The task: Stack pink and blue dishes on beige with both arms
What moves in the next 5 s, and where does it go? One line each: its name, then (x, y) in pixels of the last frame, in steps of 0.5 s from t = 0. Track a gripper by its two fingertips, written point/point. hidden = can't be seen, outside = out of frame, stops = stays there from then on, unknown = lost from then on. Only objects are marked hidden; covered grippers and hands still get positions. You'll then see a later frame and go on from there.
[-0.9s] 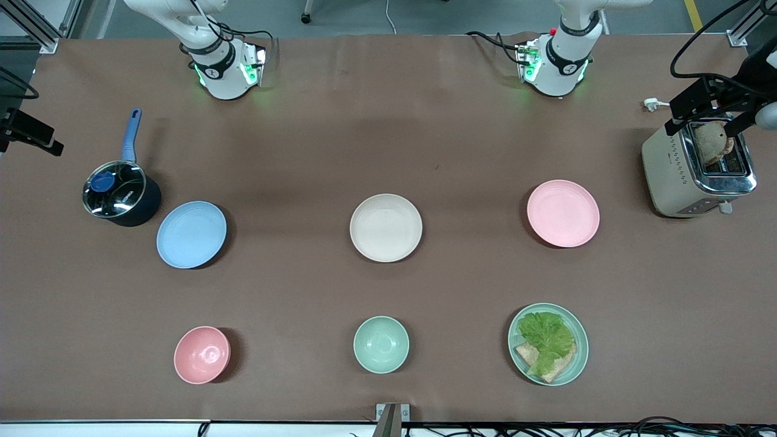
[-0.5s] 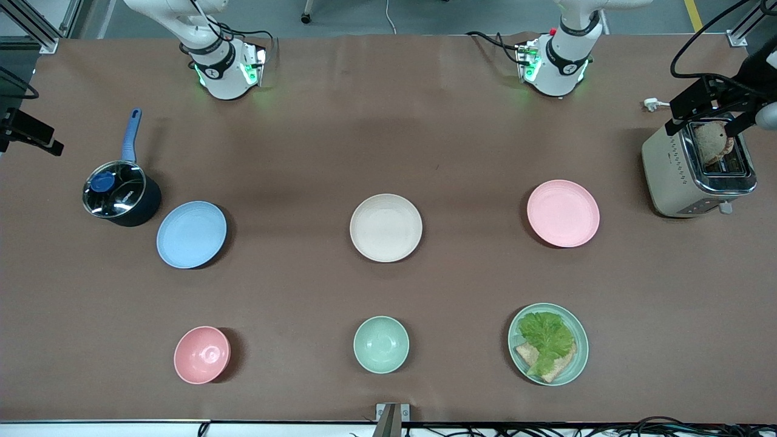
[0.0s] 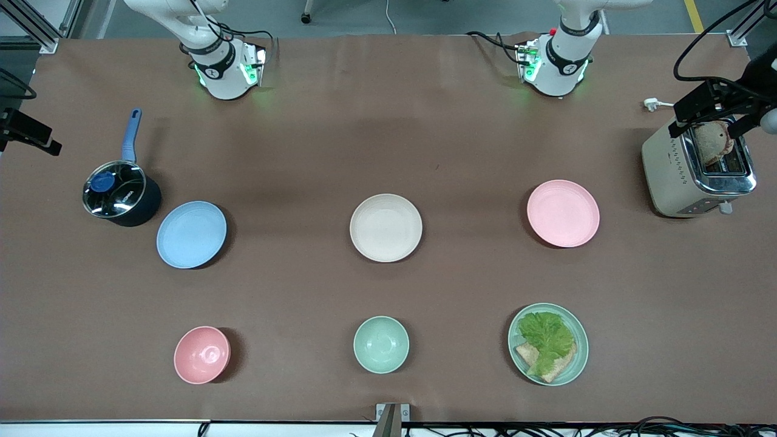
pink plate: (563, 214) (563, 214) (563, 214) (563, 214) (562, 215) (554, 224) (511, 222) (440, 212) (395, 219) (387, 225) (386, 226)
blue plate: (192, 234) (192, 234) (192, 234) (192, 234) (192, 234) (193, 234) (189, 236) (181, 240) (200, 245) (259, 247) (335, 231)
robot's left gripper: (673, 133)/(726, 134) (653, 172)/(700, 173) (595, 215)/(630, 217) (576, 219)/(606, 220) (584, 216)/(607, 218) (584, 222)/(587, 222) (545, 223)/(547, 223) (466, 212)/(468, 212) (423, 214)/(425, 214) (414, 222)/(424, 221) (446, 232)/(480, 231)
robot's right gripper: (7, 147)/(57, 150) (56, 191)/(99, 192) (105, 237)/(137, 234) (130, 245)/(153, 238) (151, 239)/(166, 234) (160, 237)/(169, 234) (165, 240)/(166, 240) (127, 240)/(128, 240) (156, 241)/(158, 241) (220, 240)/(222, 241) (298, 223)/(300, 223)

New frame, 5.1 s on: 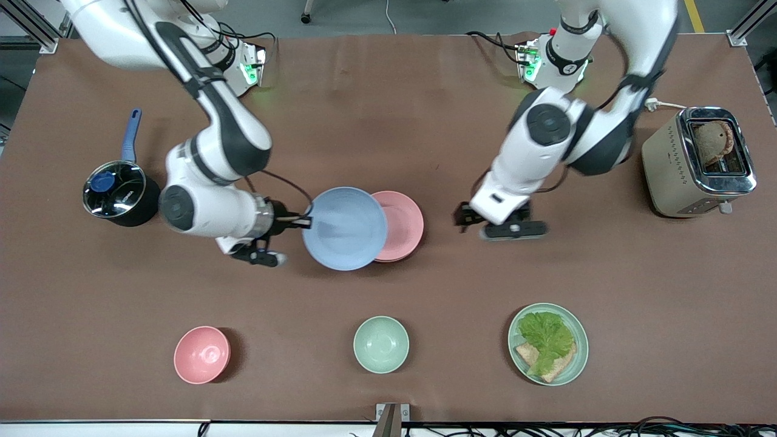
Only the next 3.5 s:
blue plate: (345, 228) (382, 219) stops
robot's left gripper: (458, 230)/(494, 228) (569, 211)/(614, 211) (667, 144)/(721, 144) (705, 118)/(766, 117) (687, 131)/(743, 132) (685, 135)/(740, 135) stops
robot's right gripper: (306, 222)/(308, 222) (347, 213)/(348, 213) (352, 211)/(353, 211) (345, 210)/(359, 212) (239, 214)/(275, 218) (88, 187)/(128, 202) outside/(43, 155) outside/(39, 152)

